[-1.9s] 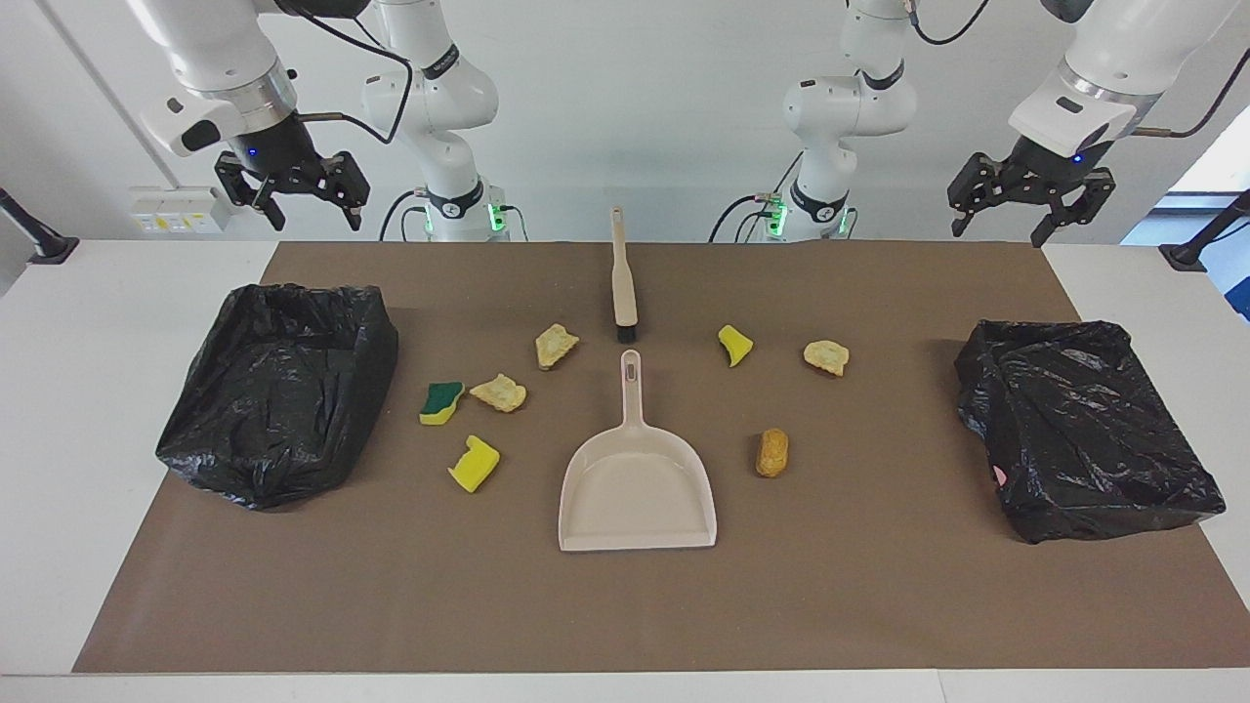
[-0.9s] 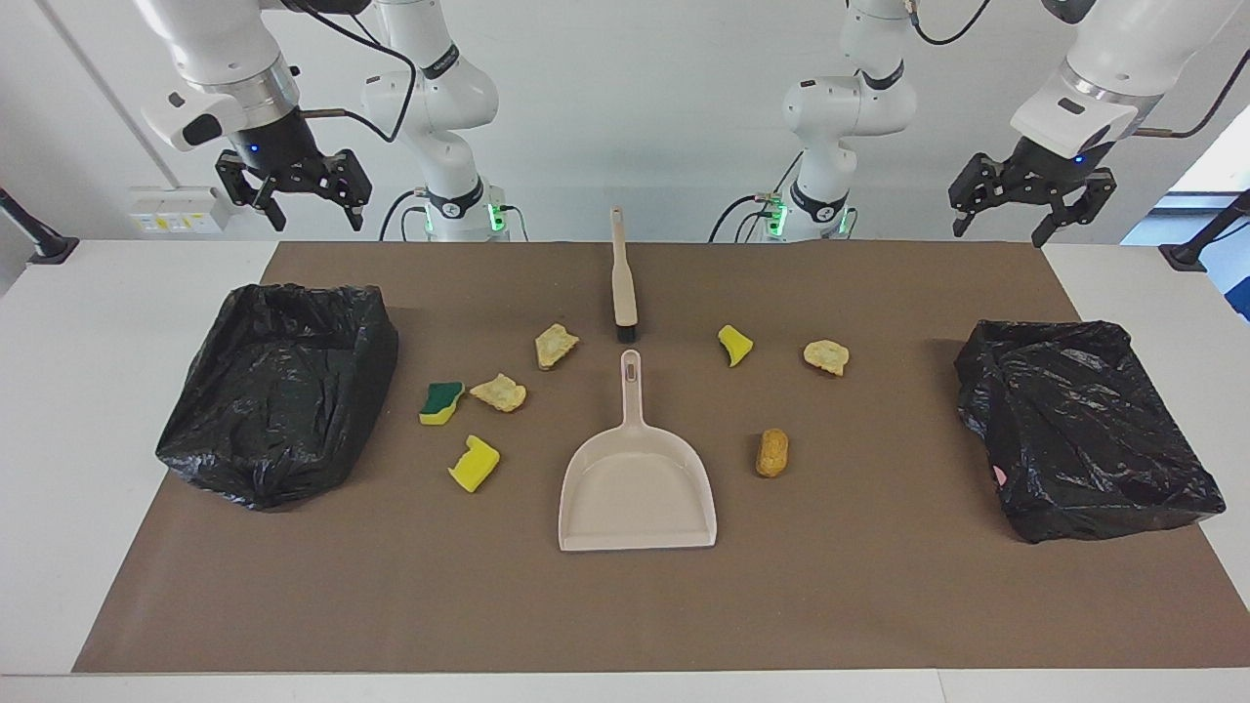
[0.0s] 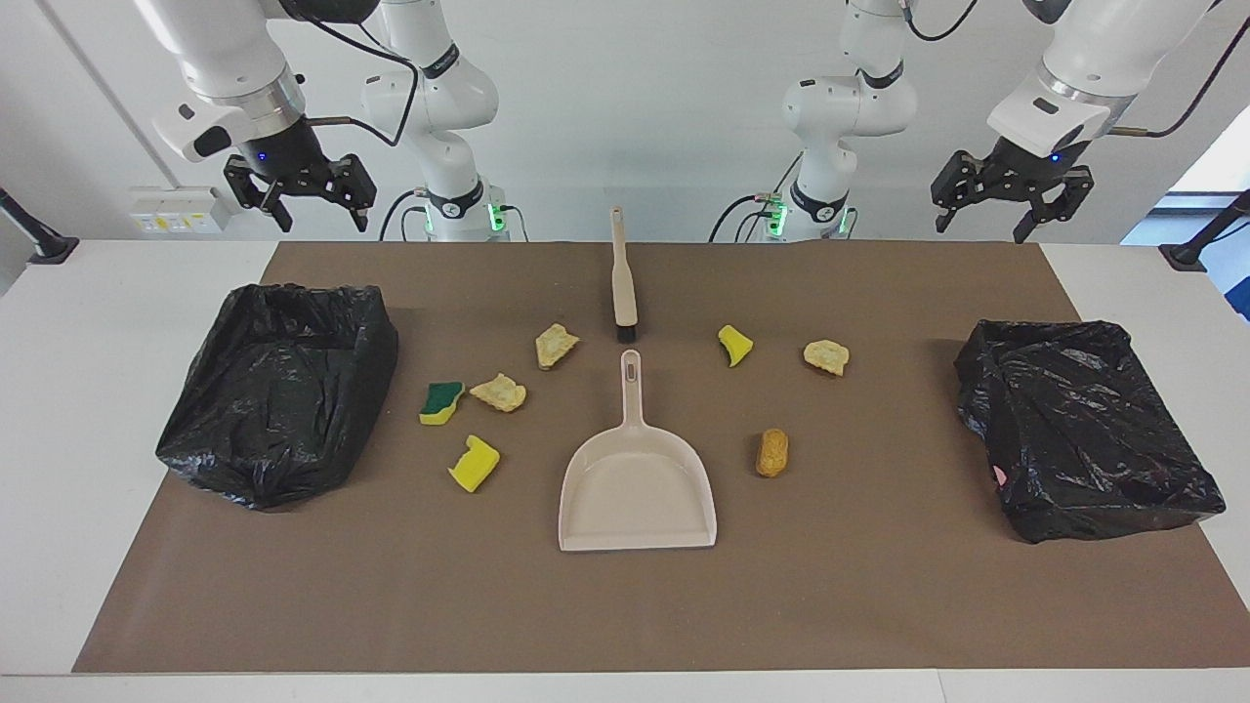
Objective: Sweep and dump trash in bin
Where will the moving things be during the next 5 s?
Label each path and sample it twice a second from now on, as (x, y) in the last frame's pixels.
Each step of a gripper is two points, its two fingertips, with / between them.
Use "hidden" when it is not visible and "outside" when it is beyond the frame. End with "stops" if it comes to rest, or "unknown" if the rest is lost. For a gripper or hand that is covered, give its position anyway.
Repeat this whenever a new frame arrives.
beige dustpan: (637, 480) (637, 480) (637, 480) (637, 480) (637, 480) (637, 480) (637, 480) (621, 484) (595, 468) (574, 441) (578, 405)
beige hand brush: (623, 281) (623, 281) (623, 281) (623, 281) (623, 281) (623, 281) (623, 281) (623, 281) (625, 284) (671, 307) (760, 336)
robot's left gripper: (945, 228)/(1017, 237) (934, 226)/(1004, 233) (832, 230)/(895, 237) (712, 225)/(768, 231) (647, 226)/(697, 231) (612, 231)/(658, 235) (602, 231)/(647, 235) (603, 239)/(644, 242) (619, 246)/(631, 247) (657, 264)/(670, 264) (735, 293)/(749, 290)
robot's right gripper: (291, 227)/(361, 227) (346, 295)/(413, 294) (431, 368)/(493, 369) (536, 371)/(593, 372) (589, 382)/(643, 384) (607, 383)/(660, 384) (610, 390)/(644, 391) (614, 395)/(633, 395) (563, 378)/(583, 372) (490, 371)/(507, 357) (484, 370)/(494, 353)

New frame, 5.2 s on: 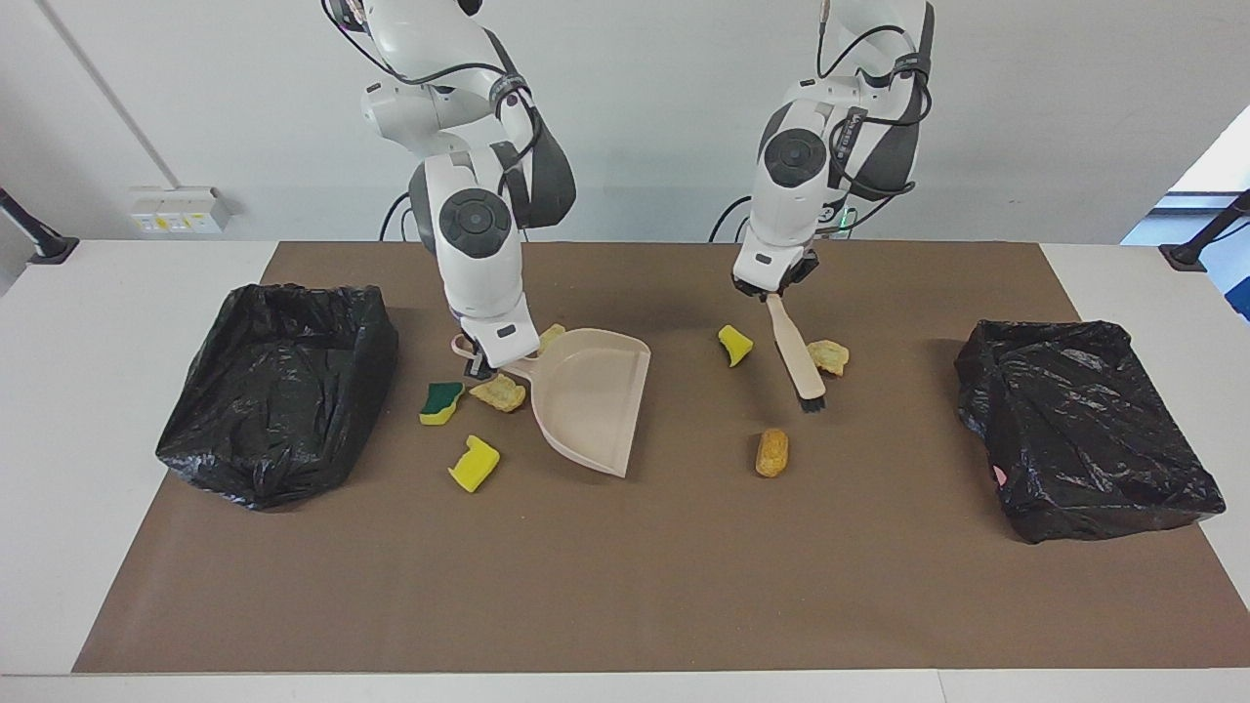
beige dustpan: (580, 392) (601, 380) (607, 377) (620, 373) (629, 353) (629, 353) (629, 353) (629, 353) (631, 361) (639, 365) (649, 368)
beige hand brush: (793, 346) (851, 328) (871, 317) (860, 311) (824, 309) (757, 319) (687, 305) (675, 319) (751, 365) (816, 423) (814, 440)
small yellow sponge piece: (734, 344) (734, 344) (734, 344) (734, 344) (729, 343) (709, 340) (658, 328) (651, 328) (652, 334) (663, 339) (674, 341)
pale bread piece: (826, 357) (828, 354) (825, 359) (826, 357) (807, 357) (743, 357) (677, 352) (667, 357) (666, 365) (677, 368) (687, 370)
robot's left gripper: (764, 299)/(777, 295) (820, 296)/(832, 289) (835, 281)/(847, 274) (824, 275)/(836, 269) (795, 271)/(806, 266) (728, 281)/(740, 278) (668, 264)/(681, 264) (657, 270)/(671, 271) (739, 318)/(753, 318) (825, 376)/(840, 379) (828, 388)/(842, 393)
robot's right gripper: (490, 369)/(498, 352) (519, 361)/(523, 344) (520, 360)/(525, 343) (537, 358)/(542, 342) (551, 338)/(555, 323) (551, 339)/(555, 324) (550, 339)/(554, 324) (550, 340)/(554, 325) (550, 339)/(556, 324) (561, 347)/(567, 333) (567, 346)/(573, 332)

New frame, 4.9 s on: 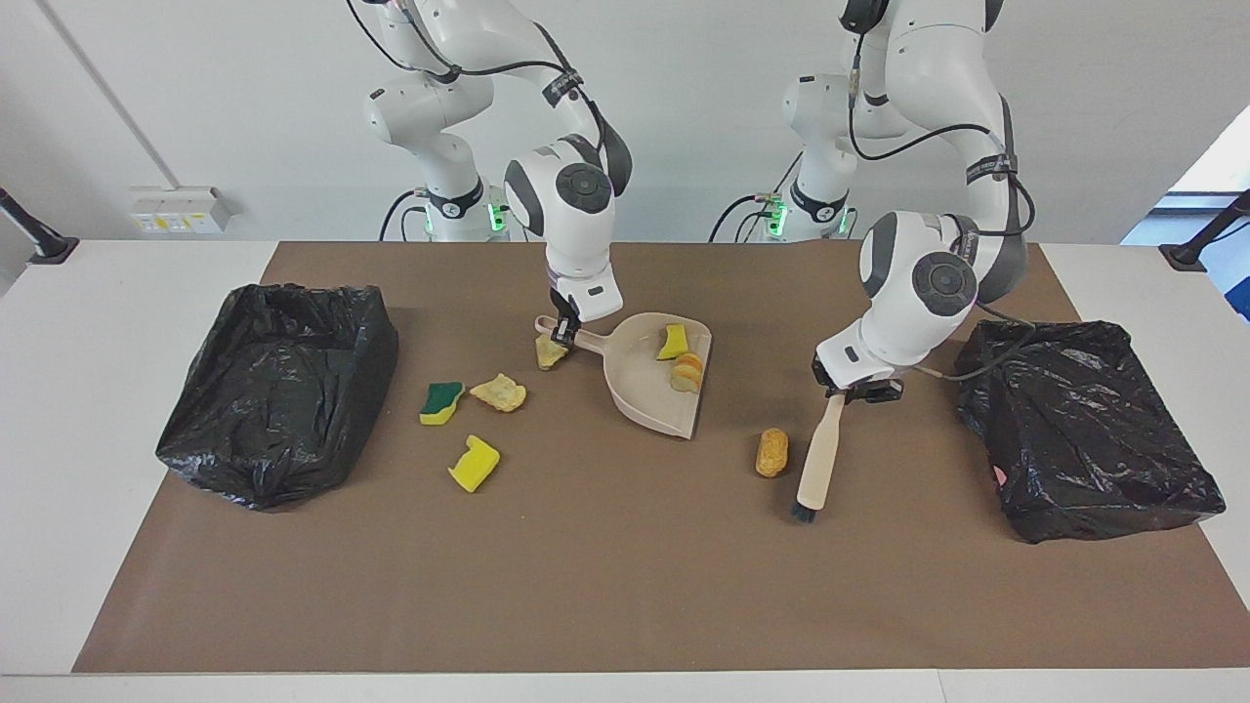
beige dustpan: (649, 369) (651, 364) (652, 356) (652, 356) (644, 358) (622, 361) (555, 364) (438, 360) (281, 342) (199, 339) (183, 355)
beige hand brush: (822, 447) (789, 419) (739, 373) (704, 349) (712, 337) (710, 322) (690, 298) (666, 270) stops
small yellow sponge piece: (674, 342) (674, 337) (674, 328) (669, 328) (661, 329) (642, 331) (584, 332) (477, 325) (329, 311) (250, 315) (243, 339)
pale bread piece: (687, 371) (685, 368) (685, 359) (677, 358) (667, 361) (644, 365) (579, 369) (463, 366) (308, 348) (231, 351) (242, 380)
golden brown nugget: (771, 451) (752, 440) (696, 397) (665, 385) (654, 388) (627, 393) (553, 398) (422, 397) (259, 378) (182, 376) (190, 392)
robot's left gripper: (830, 394)/(845, 399) (803, 366)/(816, 373) (757, 322)/(769, 328) (715, 295)/(727, 300) (698, 285)/(712, 287) (704, 271)/(717, 269) (681, 256)/(693, 255) (650, 234)/(662, 233) (648, 241)/(660, 239) (652, 242)/(664, 241) (647, 248)/(682, 251)
robot's right gripper: (567, 347)/(573, 333) (567, 340)/(573, 326) (570, 333)/(575, 319) (569, 332)/(575, 318) (569, 332)/(574, 318) (546, 330)/(554, 316) (469, 324)/(481, 310) (333, 307)/(349, 291) (180, 282)/(199, 268) (90, 270)/(112, 257) (73, 292)/(93, 278)

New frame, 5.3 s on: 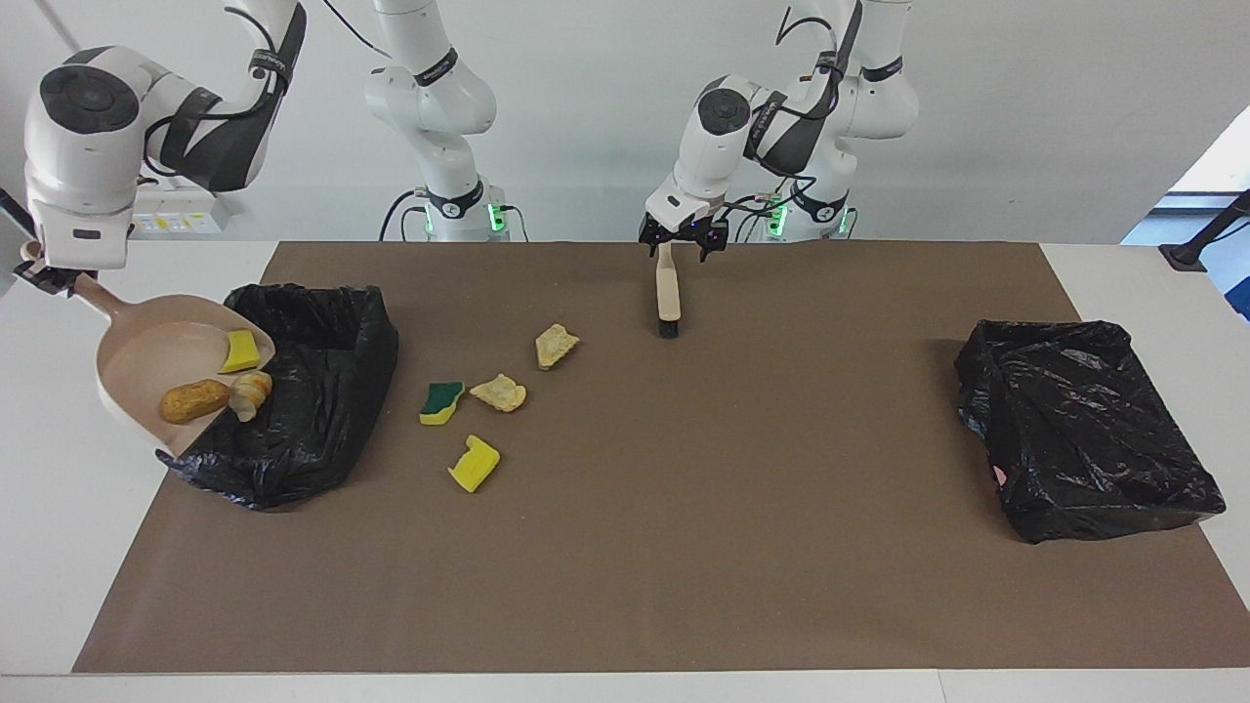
beige dustpan: (176, 363) (170, 361) (162, 354) (158, 349) (191, 345) (303, 371) (442, 409) (560, 436) (650, 452) (685, 466) (689, 471)
small yellow sponge piece: (240, 351) (238, 354) (236, 352) (245, 381) (238, 383) hidden (238, 383) stops
pale bread piece: (248, 394) (267, 399) (275, 398) (275, 398) (275, 398) hidden (275, 398) stops
golden brown nugget: (193, 400) (224, 415) (240, 429) stops
robot's left gripper: (654, 255)/(701, 260) (741, 261)/(797, 268) (839, 276)/(904, 283) (893, 246)/(961, 253) (912, 234)/(982, 240) (926, 234)/(995, 238) stops
robot's right gripper: (63, 292)/(84, 278) (52, 290)/(74, 277) (62, 273)/(83, 259) (68, 263)/(91, 250) (88, 225)/(116, 217) (245, 261)/(272, 257) (415, 310)/(438, 308) (547, 339)/(567, 341) (655, 358)/(674, 360) (682, 376)/(701, 376) (680, 384)/(699, 385)

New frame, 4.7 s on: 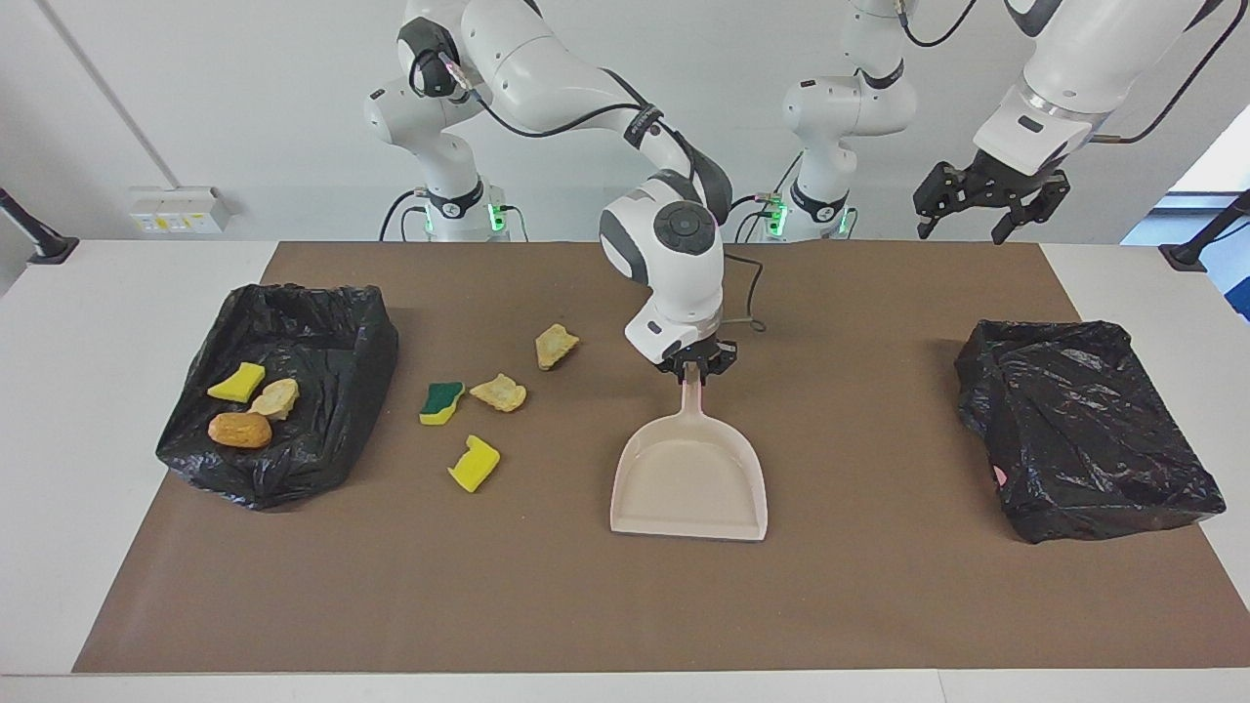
robot's right gripper: (682, 381)/(701, 382) (675, 384)/(704, 385) (648, 320)/(706, 320) (629, 223)/(684, 222) (641, 221)/(688, 222) (639, 231)/(683, 233) (646, 234)/(679, 236) (652, 234)/(674, 236) (653, 234)/(674, 236) (663, 239)/(676, 239) (666, 233)/(679, 233)

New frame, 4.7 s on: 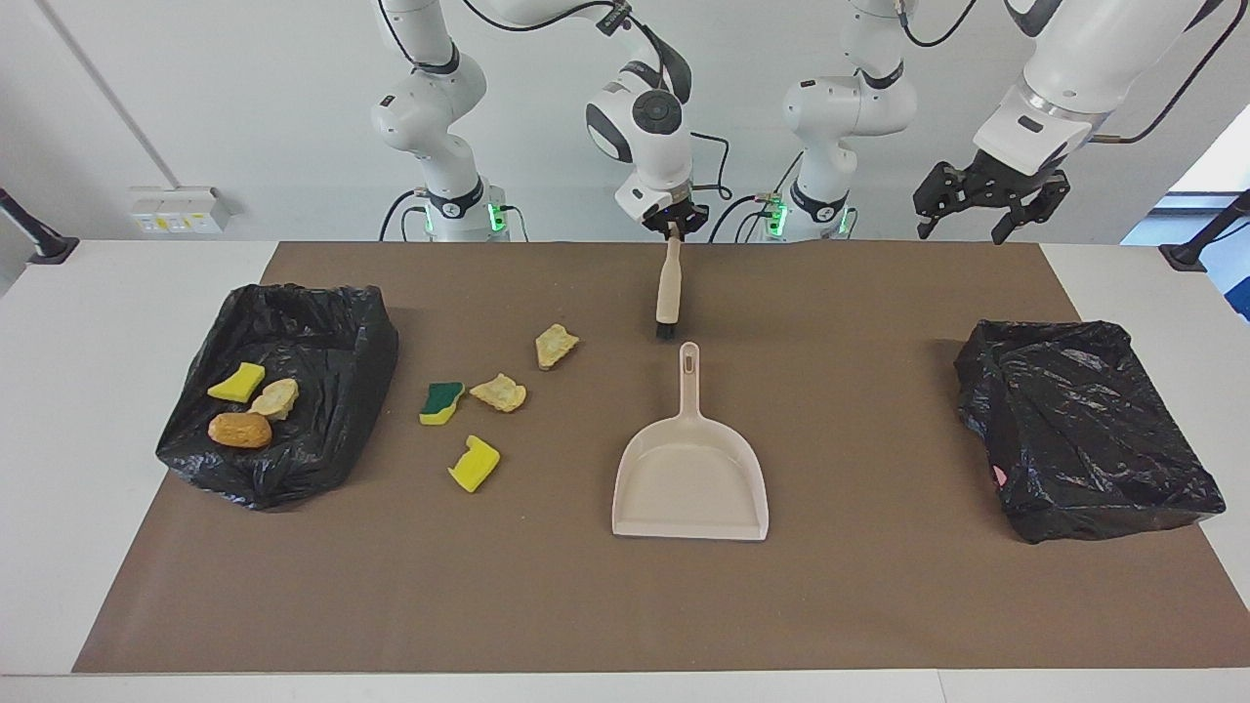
beige hand brush: (670, 279) (640, 270) (587, 280) (508, 317) (431, 359) (419, 389) (458, 391) (483, 372) (483, 389) (480, 401) (484, 368)
green and yellow sponge piece: (441, 402) (441, 402) (441, 402) (441, 402) (441, 402) (441, 402) (458, 395) (495, 381) (510, 377) stops
pale bread piece: (498, 392) (498, 392) (498, 392) (498, 392) (498, 392) (498, 392) (498, 392) (523, 396) stops
large yellow sponge piece: (475, 463) (475, 463) (475, 463) (475, 463) (475, 463) (475, 463) (476, 461) (504, 447) (508, 462) (502, 472) (506, 441)
robot's left gripper: (926, 234)/(995, 238) (926, 234)/(995, 238) (926, 234)/(995, 238) (926, 234)/(995, 238) (926, 234)/(995, 238) (926, 234)/(995, 238) (926, 234)/(995, 238) (922, 234)/(991, 238) (849, 265)/(916, 271) (710, 334)/(769, 339) (671, 381)/(725, 385)
robot's right gripper: (669, 238)/(682, 238) (655, 223)/(669, 224) (587, 226)/(602, 228) (478, 265)/(494, 267) (410, 303)/(426, 304) (395, 340)/(411, 339) (435, 333)/(450, 332) (479, 316)/(494, 314) (446, 324)/(463, 321) (450, 373)/(465, 369) (456, 309)/(471, 305)

